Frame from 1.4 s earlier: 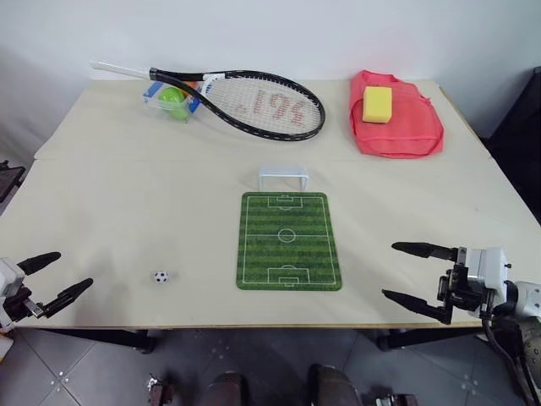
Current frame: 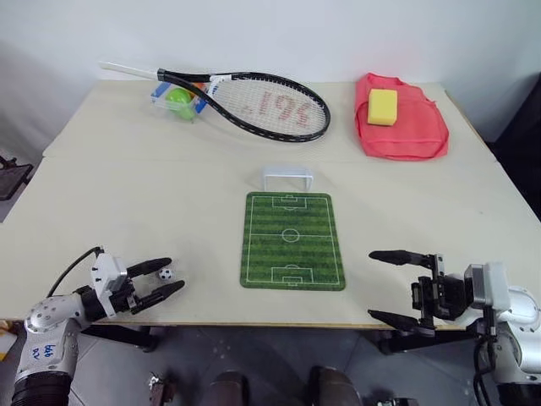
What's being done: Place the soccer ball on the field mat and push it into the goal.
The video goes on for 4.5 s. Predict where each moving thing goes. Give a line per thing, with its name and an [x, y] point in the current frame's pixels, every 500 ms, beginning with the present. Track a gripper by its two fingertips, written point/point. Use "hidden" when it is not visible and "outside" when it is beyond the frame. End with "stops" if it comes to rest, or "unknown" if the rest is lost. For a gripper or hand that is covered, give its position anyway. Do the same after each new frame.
small black and white soccer ball: [166, 274] [215, 244] [284, 271] [292, 271] [293, 272] [293, 273] [292, 274] [293, 271] [298, 244] [300, 213]
left gripper: [172, 261]/[184, 282] [224, 237]/[229, 251] [294, 264]/[297, 278] [303, 266]/[305, 280] [299, 263]/[300, 288] [266, 262]/[268, 284] [274, 281]/[275, 293] [297, 280]/[298, 287] [274, 244]/[276, 249] [199, 216]/[202, 221]
right gripper: [369, 255]/[368, 310] [394, 252]/[385, 305] [429, 259]/[417, 307] [426, 266]/[413, 314] [418, 265]/[404, 313] [413, 260]/[400, 307] [412, 261]/[401, 308] [417, 268]/[404, 314] [426, 258]/[404, 299] [439, 236]/[408, 268]

